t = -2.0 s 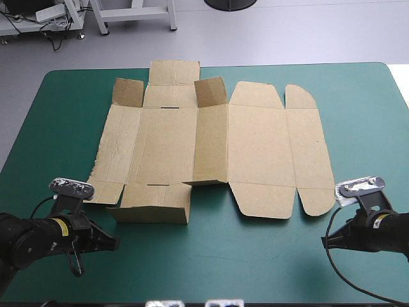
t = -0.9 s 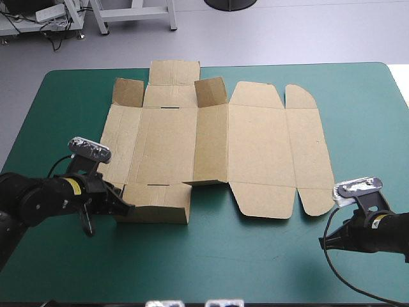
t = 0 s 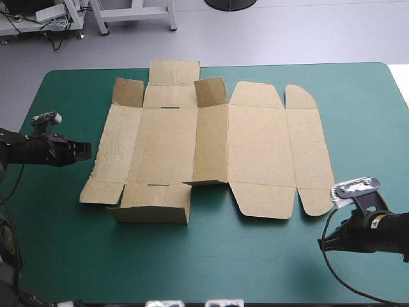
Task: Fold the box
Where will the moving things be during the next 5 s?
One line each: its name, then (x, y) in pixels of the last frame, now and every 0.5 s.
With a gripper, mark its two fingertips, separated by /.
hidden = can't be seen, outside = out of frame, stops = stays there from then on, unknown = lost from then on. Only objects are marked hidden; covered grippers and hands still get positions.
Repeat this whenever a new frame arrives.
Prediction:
brown cardboard box: (210, 145) (210, 145) (210, 144) (211, 144) (213, 144) (217, 119) (227, 145) (222, 196) (216, 210) (209, 213) (207, 212)
left gripper: (91, 148)/(90, 157) (99, 157)/(85, 166) (115, 158)/(100, 167) (132, 158)/(115, 168) (129, 162)/(124, 164) (128, 117)/(124, 119) (143, 98)/(140, 100) (159, 125)/(158, 130) (163, 131)/(162, 137) (161, 131)/(159, 136) (160, 130)/(157, 136)
right gripper: (319, 242)/(325, 238) (318, 243)/(324, 239) (318, 243)/(324, 239) (318, 244)/(324, 239) (318, 244)/(324, 239) (314, 238)/(328, 224) (313, 213)/(319, 185) (319, 196)/(327, 157) (319, 180)/(327, 143) (310, 154)/(317, 130) (291, 115)/(298, 108)

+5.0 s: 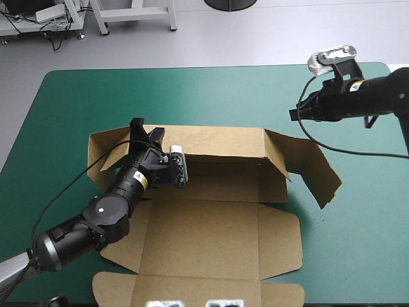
brown cardboard box: (207, 212) (206, 212) (200, 212) (194, 213) (191, 214) (190, 214) (201, 209) (203, 209) (205, 208) (208, 207) (211, 209)
left gripper: (160, 130)/(157, 136) (159, 130)/(157, 136) (158, 130)/(155, 135) (157, 129)/(154, 135) (156, 129)/(154, 135) (158, 129)/(155, 134) (168, 121)/(166, 127) (172, 121)/(170, 127) (177, 119)/(176, 125) (181, 119)/(180, 125) (181, 122)/(181, 128)
right gripper: (291, 115)/(298, 107) (281, 119)/(285, 122) (279, 129)/(283, 132) (278, 138)/(282, 141) (276, 157)/(277, 154) (274, 173)/(271, 166) (270, 169)/(268, 164) (262, 175)/(274, 163) (260, 174)/(278, 160) (261, 169)/(278, 158) (261, 163)/(276, 157)

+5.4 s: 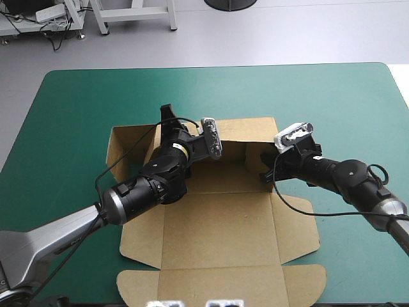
brown cardboard box: (214, 210) (217, 210) (226, 214) (230, 216) (231, 216) (234, 214) (238, 211) (242, 209) stops
left gripper: (182, 125)/(181, 130) (179, 127)/(186, 157) (170, 136)/(191, 179) (152, 143)/(184, 192) (122, 147)/(163, 197) (110, 150)/(149, 195) (105, 153)/(138, 192) (100, 156)/(128, 189) stops
right gripper: (261, 158)/(275, 156) (265, 155)/(274, 154) (265, 155)/(271, 153) (263, 155)/(270, 153) (271, 158)/(278, 156) (273, 154)/(281, 152) (272, 147)/(281, 144) (271, 139)/(281, 136) (269, 126)/(281, 124) (275, 147)/(292, 140) (274, 156)/(294, 149)

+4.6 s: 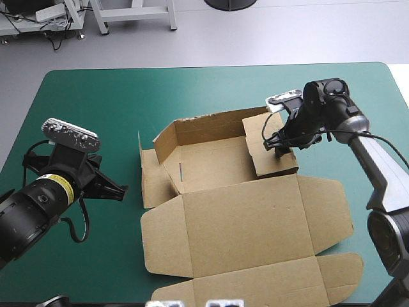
brown cardboard box: (242, 209) (243, 206) (248, 199) (237, 145) (258, 129) (239, 135) (242, 134) (248, 134) (241, 136) (235, 138) (242, 136)
left gripper: (100, 157)/(127, 189) (102, 159)/(127, 190) (103, 161)/(128, 192) (94, 153)/(123, 182) (60, 150)/(87, 181) (59, 147)/(87, 180) (87, 139)/(115, 170) (106, 127)/(134, 147) (114, 118)/(132, 132) (123, 109)/(130, 117) (150, 107)/(150, 112)
right gripper: (277, 154)/(296, 146) (274, 154)/(291, 147) (273, 143)/(282, 138) (293, 97)/(302, 92) (329, 87)/(338, 82) (320, 86)/(329, 82) (321, 87)/(330, 82) (321, 87)/(330, 82) (313, 85)/(322, 81) (305, 83)/(314, 79) (303, 83)/(312, 79)

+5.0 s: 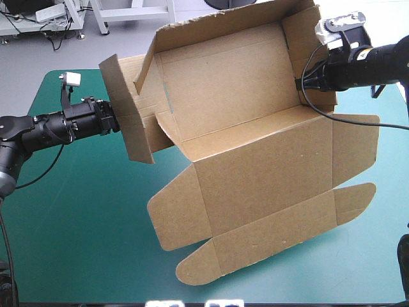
brown cardboard box: (242, 136) (251, 141) (238, 151) (236, 151) (233, 149) (226, 152) (223, 171) (225, 196) (216, 211) (209, 216) (209, 218)
left gripper: (150, 107)/(150, 112) (166, 108)/(166, 112) (160, 116)/(160, 121) (164, 121)/(162, 127) (170, 120)/(162, 127) (170, 120)/(157, 126) (171, 130)/(156, 136) (173, 146)/(159, 151) (169, 156)/(156, 159) (166, 159)/(153, 162) (151, 152)/(143, 158)
right gripper: (304, 83)/(312, 79) (295, 86)/(304, 82) (272, 95)/(280, 91) (267, 95)/(276, 91) (267, 94)/(275, 90) (264, 98)/(272, 94) (260, 116)/(268, 113) (261, 140)/(268, 137) (257, 160)/(264, 158) (251, 168)/(265, 163) (245, 160)/(260, 155)

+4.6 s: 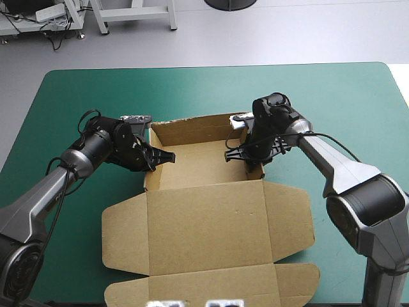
brown cardboard box: (208, 217) (210, 218) (211, 219) (212, 221) (212, 221) (212, 221) (218, 215) (227, 206) (259, 193) (300, 179) (337, 166)
left gripper: (166, 159)/(153, 162) (146, 149)/(140, 157) (126, 140)/(126, 152) (106, 130)/(113, 147) (58, 176)/(71, 219) (62, 206)/(74, 251) (69, 212)/(81, 253) (69, 212)/(81, 253) (68, 211)/(81, 252) stops
right gripper: (249, 169)/(265, 164) (244, 157)/(258, 152) (239, 145)/(251, 141) (234, 133)/(244, 130) (232, 137)/(242, 134) (231, 148)/(248, 144) (239, 148)/(256, 143) (253, 137)/(262, 134) (295, 132)/(304, 131) (347, 128)/(359, 130) (395, 122)/(408, 127)

